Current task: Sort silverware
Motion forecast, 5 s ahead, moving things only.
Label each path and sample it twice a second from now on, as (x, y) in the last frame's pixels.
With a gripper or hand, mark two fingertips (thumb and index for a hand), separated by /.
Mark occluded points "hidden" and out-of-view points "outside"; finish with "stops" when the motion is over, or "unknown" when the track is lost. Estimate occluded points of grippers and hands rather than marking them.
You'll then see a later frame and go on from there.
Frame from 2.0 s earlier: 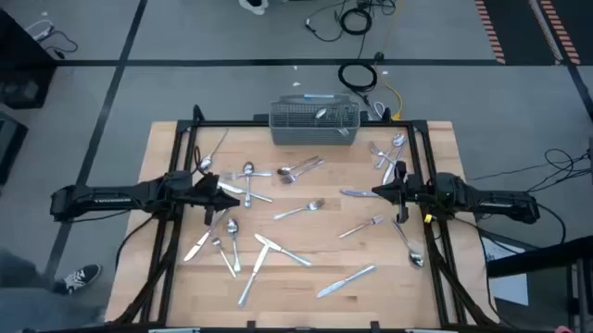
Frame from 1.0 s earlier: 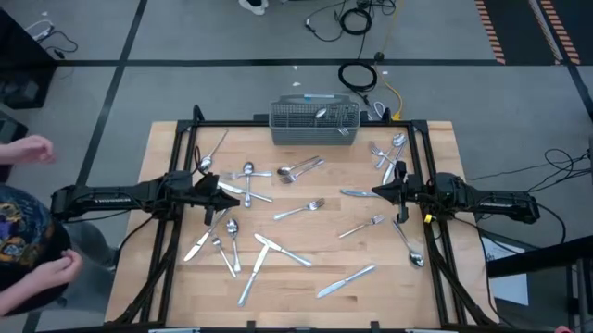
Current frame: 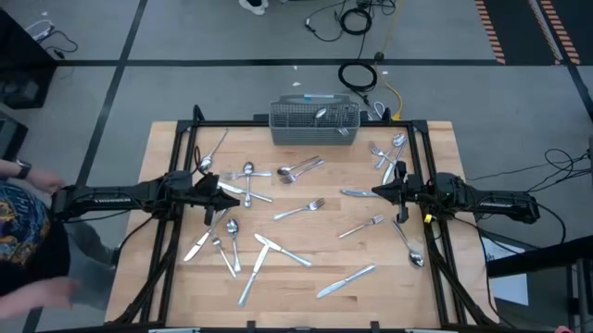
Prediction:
passer-by's left hand: (57, 191)/(67, 186) (56, 216)/(63, 212) (25, 216)/(36, 210) outside outside outside outside outside outside outside outside
passer-by's right hand: (72, 281)/(81, 289) (20, 280)/(57, 275) (9, 272)/(25, 271) outside outside outside outside outside outside outside outside
robot's left gripper: (240, 203)/(240, 204) (240, 203)/(240, 204) (240, 203)/(240, 204) (240, 203)/(240, 204) (240, 201)/(240, 202) (241, 188)/(241, 189) (217, 154)/(217, 155) (188, 131)/(187, 133) (209, 145)/(209, 146) (213, 148)/(213, 150) (219, 151)/(219, 152)
robot's right gripper: (372, 189)/(372, 189) (372, 189)/(372, 189) (372, 189)/(372, 189) (372, 189)/(372, 189) (372, 189)/(372, 189) (373, 183)/(373, 183) (406, 157)/(406, 157) (403, 143)/(403, 143) (385, 158)/(385, 158) (383, 164)/(383, 164) (384, 172)/(384, 172)

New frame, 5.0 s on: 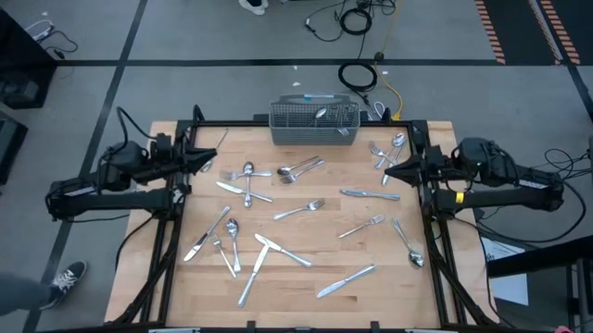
passer-by's right hand: outside outside outside outside outside (97, 42)/(103, 55) (145, 67)/(145, 77) (191, 59)/(186, 67) outside outside outside
robot's left gripper: (219, 151)/(219, 152) (221, 150)/(221, 152) (232, 152)/(233, 153) (241, 154)/(242, 155) stops
robot's right gripper: (384, 172)/(384, 172) (386, 179)/(386, 179) (389, 161)/(389, 161) (403, 143)/(403, 143) (408, 138)/(408, 137) (393, 145)/(403, 140) (385, 152)/(395, 146) (383, 160)/(392, 153) stops

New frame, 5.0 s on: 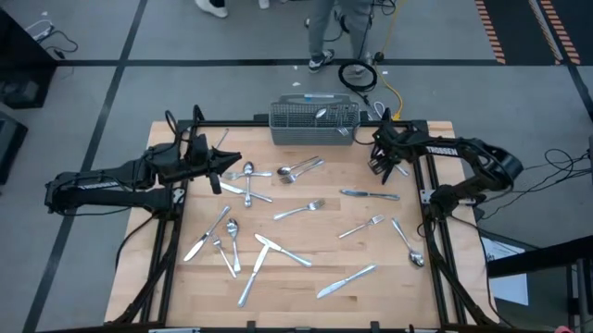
silver fork: (389, 159) (388, 158) (386, 156) (380, 143) (370, 122) (361, 101) (356, 96) (353, 102) (347, 104) (342, 106) (340, 107)
robot's right gripper: (382, 161)/(389, 156) (386, 160)/(386, 159) (381, 158)/(381, 158) (376, 134)/(377, 133) (370, 102)/(370, 102) (353, 91)/(353, 91) (341, 96)/(341, 96) (353, 99)/(353, 99) (344, 102)/(344, 102) (343, 104)/(343, 104) (341, 107)/(341, 107)

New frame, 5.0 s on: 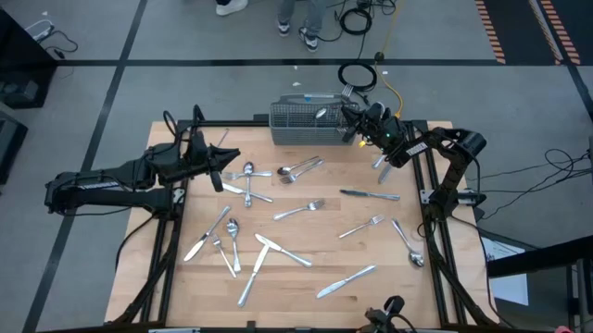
silver fork: (340, 107) (335, 117) (329, 120) stops
robot's right gripper: (341, 107)/(341, 107) (340, 107)/(343, 104) (366, 99)/(374, 95) (392, 129)/(401, 129) (380, 140)/(391, 143) (365, 155)/(378, 154) (364, 188)/(371, 177) (357, 207)/(361, 194) (316, 208)/(316, 193) (302, 215)/(300, 201) (303, 212)/(301, 202)

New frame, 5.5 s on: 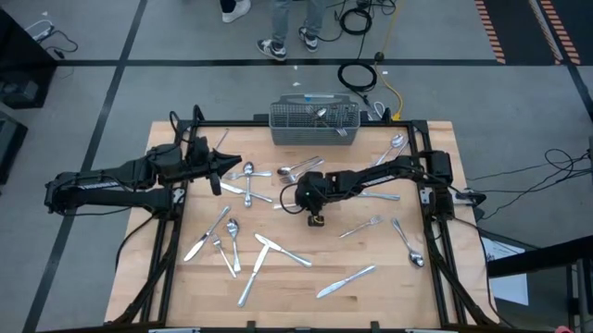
silver fork: (299, 204) (316, 191) hidden hidden hidden hidden hidden hidden hidden (322, 125) (322, 125)
operator's right hand: outside outside outside outside outside (381, 331)/(388, 326) (367, 329)/(373, 317) (359, 327)/(364, 313) (358, 327)/(363, 308) (362, 330)/(370, 314) (366, 331)/(372, 325)
robot's right gripper: (305, 204)/(305, 203) (316, 188)/(316, 188) (336, 142)/(336, 142) (361, 103)/(361, 103) (372, 93)/(372, 93) (360, 101)/(360, 101) (352, 105)/(352, 105) (346, 112)/(346, 112) (347, 115)/(344, 112) (342, 99)/(338, 89) (319, 100)/(320, 88)

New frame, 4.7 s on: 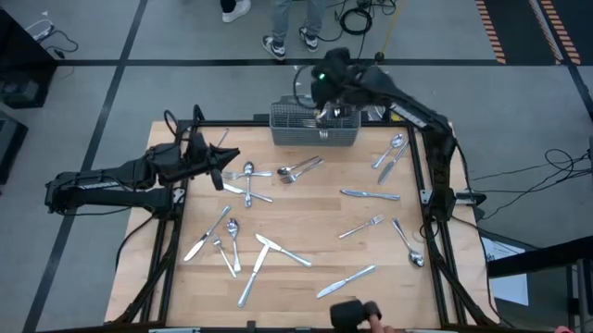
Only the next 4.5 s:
robot's left gripper: (239, 149)/(240, 150) (239, 147)/(239, 148) (224, 150)/(224, 151) (223, 170)/(223, 171) (244, 223)/(243, 224) (245, 245)/(245, 247) (243, 241)/(244, 243) (244, 232)/(244, 233) (244, 229)/(244, 230) (244, 226)/(245, 228)
robot's right gripper: (333, 86)/(333, 75) (314, 125)/(314, 113) (319, 166)/(317, 157) (355, 196)/(356, 188) (338, 217)/(339, 209) (321, 217)/(323, 209) (293, 240)/(295, 230) (281, 253)/(285, 239) (281, 255)/(285, 242) (287, 252)/(292, 242)

